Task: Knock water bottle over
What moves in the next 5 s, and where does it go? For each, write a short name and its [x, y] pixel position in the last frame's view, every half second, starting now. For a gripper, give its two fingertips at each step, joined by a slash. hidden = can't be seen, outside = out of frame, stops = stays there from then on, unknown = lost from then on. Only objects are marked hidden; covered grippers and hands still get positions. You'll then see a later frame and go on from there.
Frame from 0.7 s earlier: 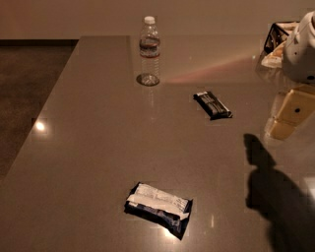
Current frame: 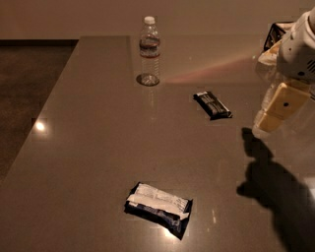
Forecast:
robot gripper with tan fingers: [258, 133]/[261, 59] [234, 123]/[246, 58] [209, 113]/[231, 58] [188, 103]/[217, 52] [183, 99]/[213, 51] [175, 92]/[206, 48] [162, 84]/[194, 45] [147, 74]/[180, 40] [136, 64]/[170, 34] [131, 57]/[157, 34] [131, 50]/[139, 41]

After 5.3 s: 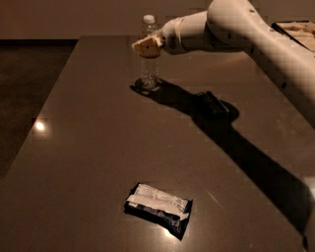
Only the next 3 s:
clear plastic water bottle: [150, 53] [154, 55] [160, 66] [168, 84] [172, 102] [173, 104] [174, 105]
robot gripper with tan fingers: [133, 48]/[139, 41] [138, 52]/[143, 45] [142, 68]/[147, 58] [152, 92]/[156, 79] [159, 114]/[162, 99] [159, 118]/[162, 101] [157, 122]/[161, 97]

